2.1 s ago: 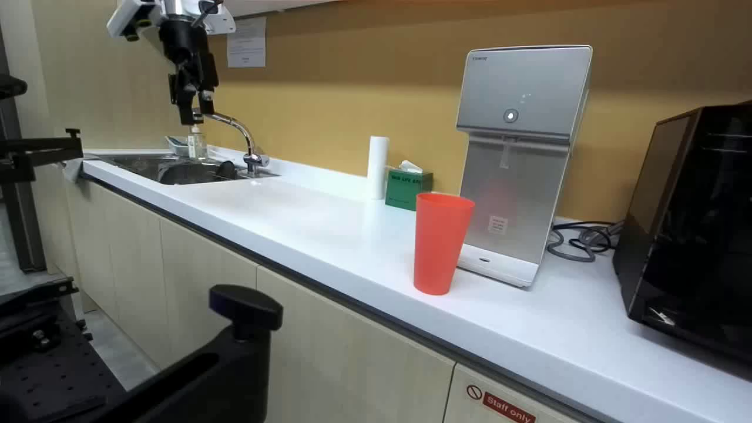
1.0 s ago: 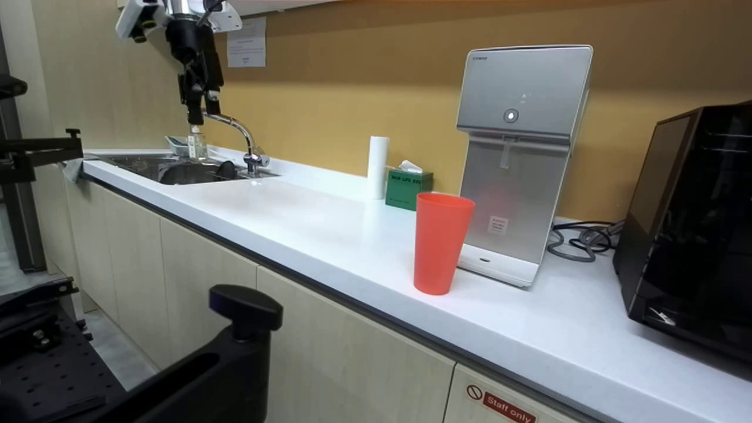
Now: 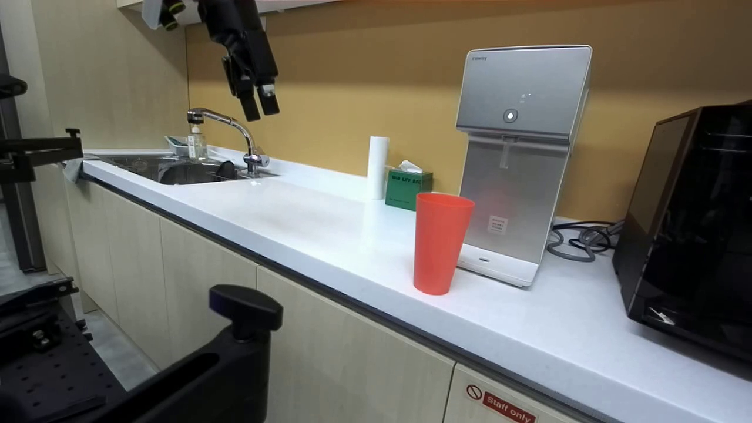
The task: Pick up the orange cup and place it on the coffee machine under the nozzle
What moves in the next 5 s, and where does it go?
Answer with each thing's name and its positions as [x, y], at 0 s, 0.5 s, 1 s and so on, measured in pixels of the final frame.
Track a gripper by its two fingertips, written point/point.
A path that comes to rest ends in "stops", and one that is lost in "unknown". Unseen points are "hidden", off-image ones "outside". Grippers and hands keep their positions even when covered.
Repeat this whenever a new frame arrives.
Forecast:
orange plastic cup: [441, 242] [441, 242] [441, 242] [441, 242] [441, 242] [441, 242] [441, 242] [442, 243] [443, 243] [449, 244] [456, 244]
gripper: [273, 114]/[255, 120] [281, 121]/[265, 126] [326, 149]/[310, 146] [354, 182]/[324, 171] [370, 182]/[335, 175] [407, 208]/[372, 198] [437, 226]/[404, 212] [442, 232]/[411, 218] [450, 247]/[417, 231] [467, 237]/[431, 225] [474, 234]/[444, 225]

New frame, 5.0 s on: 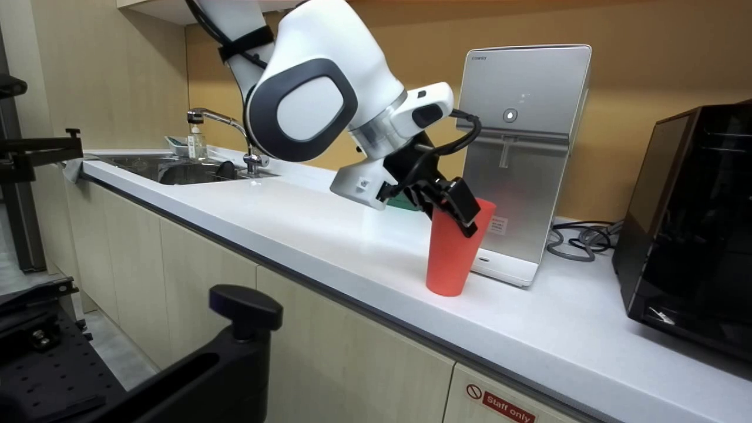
orange plastic cup: [456, 244] [470, 228] [483, 211] [481, 213] [480, 217] [479, 214] [480, 214] [489, 219] [488, 221] [484, 220] [482, 219]
gripper: [474, 234]/[444, 225] [487, 215]/[455, 210] [501, 196]/[466, 196] [499, 194]/[465, 195] [498, 201]/[463, 202] [496, 197]/[463, 198] [497, 200]/[465, 200] [513, 204]/[473, 202] [515, 202]/[471, 200] [495, 217]/[453, 212] [462, 218]/[423, 209]

